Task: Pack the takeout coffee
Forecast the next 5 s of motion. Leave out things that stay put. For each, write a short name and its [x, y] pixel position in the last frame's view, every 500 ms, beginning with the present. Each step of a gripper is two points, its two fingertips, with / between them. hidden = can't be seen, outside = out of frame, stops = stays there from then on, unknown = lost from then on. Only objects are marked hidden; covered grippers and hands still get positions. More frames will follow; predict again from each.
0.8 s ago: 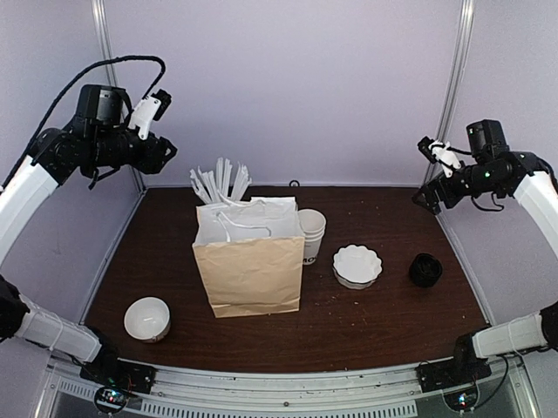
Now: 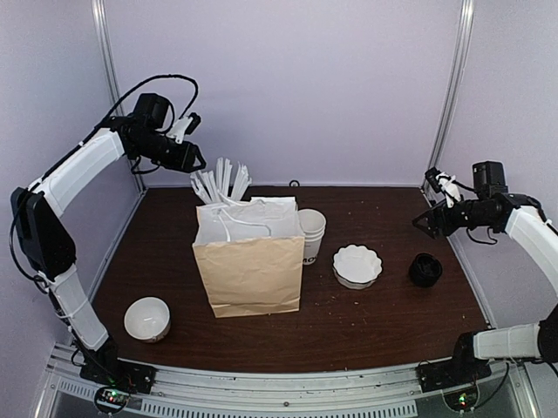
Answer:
white paper-wrapped straw: [212, 199] [212, 199] [212, 199] [213, 199] [208, 174] [185, 132] [204, 118] [246, 161] [206, 168] [166, 175] [168, 173]
robot's left gripper: [193, 164]/[205, 166] [199, 173]/[208, 174] [205, 174]/[210, 175] [208, 174]/[209, 174] [199, 143]/[199, 143] [153, 99]/[153, 99] [173, 87]/[173, 87] [223, 130]/[223, 130] [160, 109]/[160, 109] [141, 144]/[142, 144] [144, 142]/[144, 142]
robot's right gripper: [413, 222]/[430, 211] [412, 225]/[428, 213] [411, 226]/[426, 214] [410, 228]/[425, 215] [409, 229]/[425, 215] [409, 230]/[425, 216] [409, 230]/[425, 216] [409, 232]/[424, 218] stops

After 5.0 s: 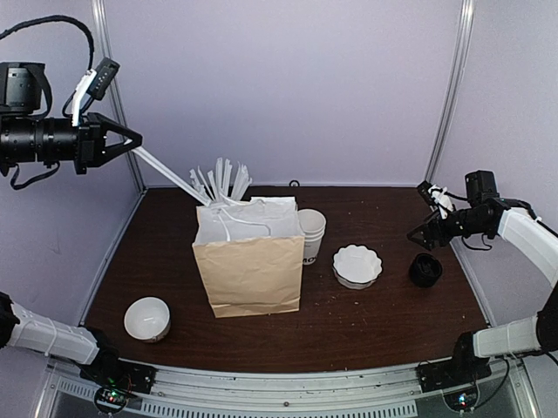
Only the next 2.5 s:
white paper-wrapped straw: [168, 172] [180, 207] [214, 230] [232, 249] [233, 257] [233, 257]
robot's left gripper: [142, 140]/[142, 140] [154, 172]/[154, 172] [200, 191]/[200, 191] [219, 199]/[225, 203] [204, 185]/[218, 195] [155, 168]/[181, 182]
robot's right gripper: [408, 236]/[423, 222] [408, 237]/[423, 223] [408, 237]/[423, 223] [408, 237]/[423, 223] [408, 230]/[426, 216] [422, 169]/[447, 165]

